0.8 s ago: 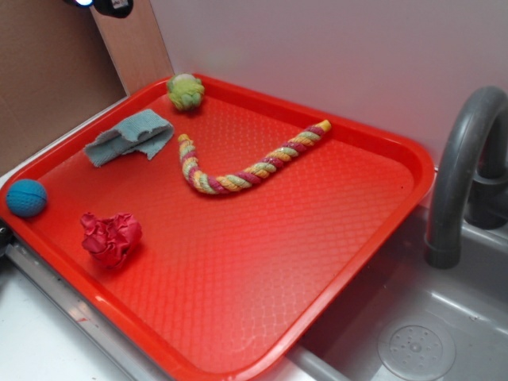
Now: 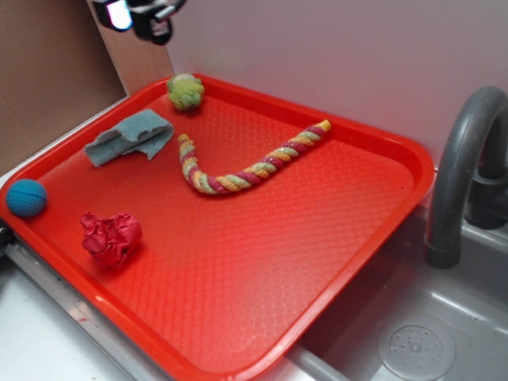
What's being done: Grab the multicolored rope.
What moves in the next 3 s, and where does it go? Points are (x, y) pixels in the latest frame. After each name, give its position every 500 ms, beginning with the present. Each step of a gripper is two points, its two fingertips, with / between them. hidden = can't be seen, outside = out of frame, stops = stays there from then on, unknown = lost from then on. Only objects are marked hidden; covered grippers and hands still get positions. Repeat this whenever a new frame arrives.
multicolored rope: (251, 173) (251, 173) (251, 173) (251, 173) (251, 173) (241, 161) (235, 153)
black gripper: (120, 29)/(156, 41) (194, 52)/(226, 62) (240, 106)/(269, 124) (271, 155)/(298, 183) (271, 156)/(292, 176) (258, 142)/(278, 160) (251, 134)/(269, 151)

